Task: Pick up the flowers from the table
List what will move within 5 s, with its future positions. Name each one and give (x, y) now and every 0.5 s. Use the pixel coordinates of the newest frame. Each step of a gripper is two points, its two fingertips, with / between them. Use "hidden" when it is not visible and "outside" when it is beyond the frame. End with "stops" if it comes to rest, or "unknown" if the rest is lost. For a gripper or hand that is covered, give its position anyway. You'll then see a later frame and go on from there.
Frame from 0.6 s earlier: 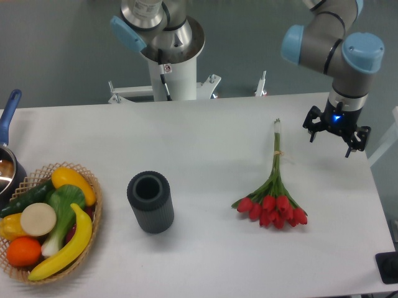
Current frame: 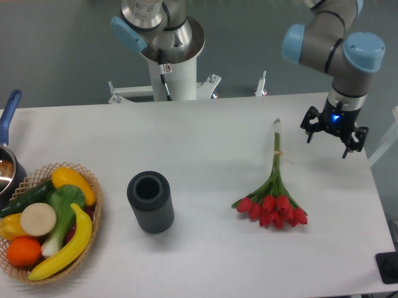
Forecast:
bouquet of red tulips: (273, 191) (273, 191) (273, 191) (273, 191) (273, 191) (273, 191) (273, 191) (271, 192) (270, 193) (272, 191) (285, 187)
gripper: (343, 155)/(311, 141) (329, 153)/(297, 141) (311, 157)/(280, 146) (296, 165)/(266, 153) (293, 169)/(264, 157) (288, 172)/(260, 160) (285, 172)/(265, 164) (281, 171)/(270, 167) (281, 170)/(274, 167) (284, 167)/(276, 164) (296, 160)/(287, 157)

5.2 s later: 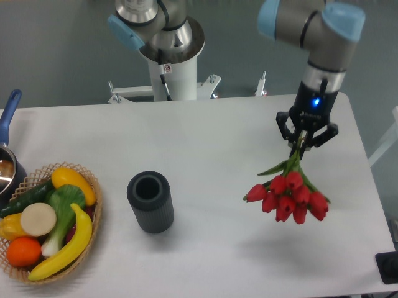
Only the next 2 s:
bouquet of red tulips: (290, 187) (277, 153) (266, 133) (258, 130) (250, 127)
gripper: (299, 158)/(290, 156) (297, 138)/(286, 135) (275, 125)/(263, 121) (270, 130)/(258, 125) (262, 134)/(250, 128)

